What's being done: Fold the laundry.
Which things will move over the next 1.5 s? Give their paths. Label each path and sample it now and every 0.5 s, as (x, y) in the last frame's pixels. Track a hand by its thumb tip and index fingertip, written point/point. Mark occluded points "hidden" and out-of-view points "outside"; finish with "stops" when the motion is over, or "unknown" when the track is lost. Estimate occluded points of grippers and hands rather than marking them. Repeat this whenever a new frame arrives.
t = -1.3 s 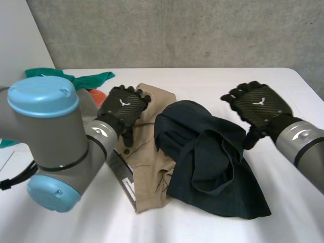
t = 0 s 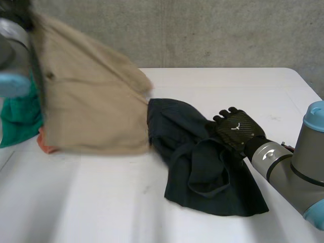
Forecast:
khaki shorts: (89, 94) (84, 96) (80, 98) (77, 98)
dark navy shorts: (205, 159) (204, 161) (202, 162) (171, 158)
left robot hand: (31, 28)/(35, 19) (95, 84)/(103, 72) (159, 140)/(171, 124) (123, 149)/(132, 136)
right robot hand: (237, 163)/(207, 126) (237, 161)/(211, 124) (237, 159)/(215, 121) (232, 157)/(208, 118)

